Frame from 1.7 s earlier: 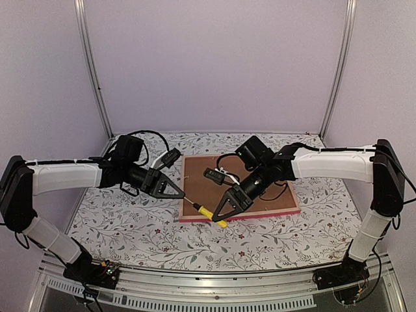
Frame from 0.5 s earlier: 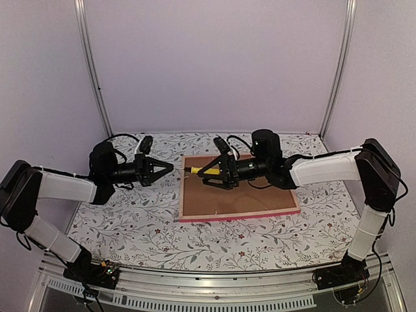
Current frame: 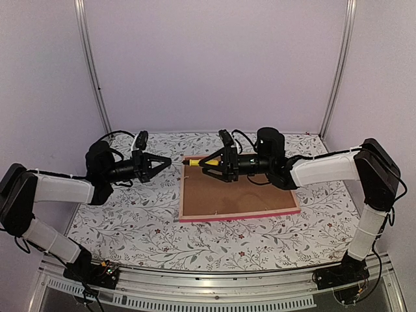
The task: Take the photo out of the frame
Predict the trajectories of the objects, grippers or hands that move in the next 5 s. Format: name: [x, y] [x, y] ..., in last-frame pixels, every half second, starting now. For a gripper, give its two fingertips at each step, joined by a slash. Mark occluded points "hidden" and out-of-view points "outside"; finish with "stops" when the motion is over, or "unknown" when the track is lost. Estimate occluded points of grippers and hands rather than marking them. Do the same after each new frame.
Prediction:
yellow-handled screwdriver: [198, 162] [199, 162] [201, 162] [204, 164] [210, 161] [207, 161] [204, 163] [202, 167] [200, 171] [202, 175] [213, 181]
robot's left gripper: [171, 161]/[171, 161] [171, 159]/[171, 159] [173, 160]/[173, 160] [175, 166]/[175, 159] [173, 168]/[178, 159] [170, 182]/[181, 171] [170, 188]/[181, 176] stops
robot's right gripper: [201, 163]/[204, 171] [202, 158]/[203, 163] [204, 160]/[204, 162] [208, 164]/[209, 166] [212, 152]/[214, 153] [206, 158]/[209, 159] [203, 161]/[206, 162] [201, 168]/[204, 168] [201, 173]/[204, 173] [203, 176]/[206, 176] [214, 180]/[217, 180]

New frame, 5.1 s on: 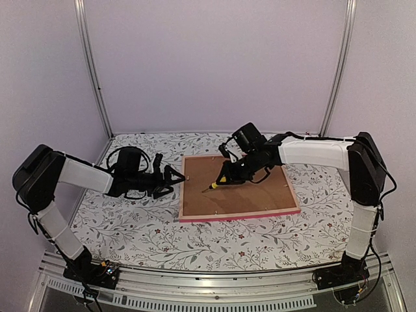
yellow-handled screwdriver: [216, 184] [220, 199] [225, 203] [230, 203] [235, 203] [252, 199] [268, 196] [276, 198] [282, 198] [284, 195] [290, 187]
robot's left gripper: [173, 189]/[185, 179] [183, 189]/[194, 180] [185, 198]/[197, 189] [184, 200]/[197, 191] [184, 201]/[197, 192] [183, 200]/[197, 192] [191, 188]/[204, 182] [191, 201]/[206, 194] [189, 204]/[204, 198] stops
robot's right gripper: [218, 184]/[221, 183] [221, 198]/[224, 198] [227, 203]/[230, 202] [235, 202]/[238, 201] [238, 201]/[241, 200] [253, 192]/[256, 191] [268, 194]/[272, 194] [278, 197]/[281, 196] [284, 196]/[288, 195] [284, 193]/[288, 192] [292, 184]/[296, 184]

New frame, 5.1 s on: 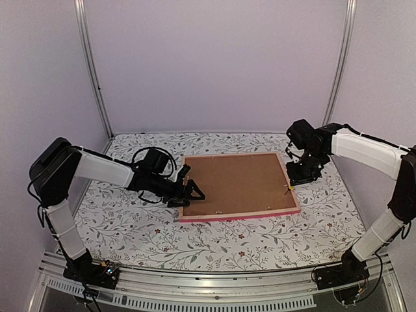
yellow-handled screwdriver: [292, 186] [291, 182] [290, 179] [289, 177] [289, 175] [288, 175] [289, 177] [290, 179] [292, 178] [280, 157] [269, 152]
robot's left gripper: [189, 204]/[204, 198] [189, 203]/[204, 198] [188, 203]/[203, 197] [188, 203]/[203, 197] [187, 203]/[202, 197] [187, 203]/[202, 197] [187, 203]/[202, 197] [187, 203]/[202, 197] [187, 203]/[202, 198] [186, 203]/[202, 197] [180, 194]/[195, 188]
robot's right gripper: [293, 183]/[297, 183] [293, 181]/[297, 180] [292, 178]/[296, 178] [291, 176]/[295, 176] [290, 174]/[294, 173] [290, 174]/[294, 174] [290, 176]/[293, 175] [292, 179]/[296, 178] [293, 179]/[297, 178] [283, 158]/[287, 158] [265, 150]/[269, 150]

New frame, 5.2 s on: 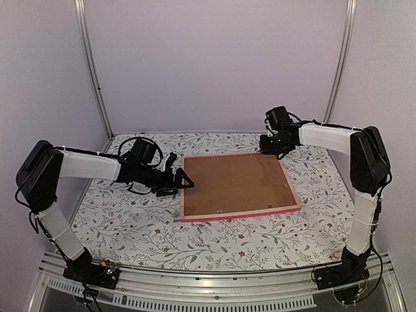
yellow-handled screwdriver: [263, 150] [260, 151] [259, 151] [257, 151] [252, 152] [239, 152] [222, 152] [215, 154] [216, 154] [221, 153] [225, 153]
robot's right gripper: [264, 149]/[267, 149] [261, 152]/[264, 152] [259, 151]/[263, 151] [255, 152]/[258, 152] [253, 152]/[256, 153] [239, 154]/[242, 154] [220, 151]/[223, 151] [215, 154]/[219, 155] [217, 154]/[220, 154] [222, 153]/[226, 153] [227, 153]/[230, 153]

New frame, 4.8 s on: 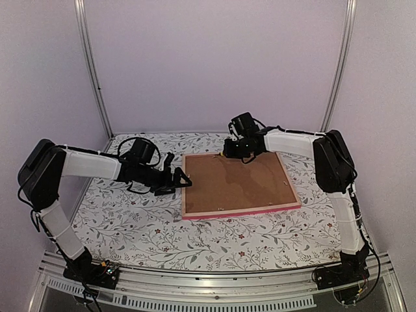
yellow-handled screwdriver: [225, 153] [225, 153] [226, 153] [226, 153] [225, 153] [236, 154] [274, 151] [300, 149] [306, 153] [306, 161] [307, 168]
robot's right gripper: [226, 153]/[229, 153] [229, 153]/[232, 153] [226, 154]/[229, 154] [226, 153]/[229, 153] [226, 152]/[229, 152] [235, 154]/[239, 154] [273, 147]/[275, 149] [301, 147]/[302, 149] [306, 153]/[307, 156] [307, 158]/[308, 161] [306, 163]/[310, 169]

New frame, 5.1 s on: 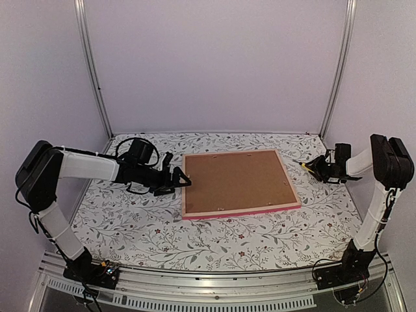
robot's left gripper: [174, 190]/[190, 183] [174, 190]/[190, 183] [174, 190]/[190, 183] [174, 190]/[190, 183] [175, 190]/[190, 183] [175, 191]/[190, 183] [175, 191]/[190, 184] [175, 191]/[191, 183] [176, 188]/[192, 181] [180, 181]/[195, 175] [194, 175]/[211, 175]
robot's right gripper: [307, 164]/[310, 170] [307, 168]/[313, 175] [307, 172]/[315, 178] [304, 173]/[317, 181] [301, 176]/[318, 182] [301, 175]/[321, 180] [297, 177]/[318, 180] [295, 168]/[314, 172] [290, 173]/[301, 175] [289, 180]/[299, 181] [291, 189]/[296, 190]

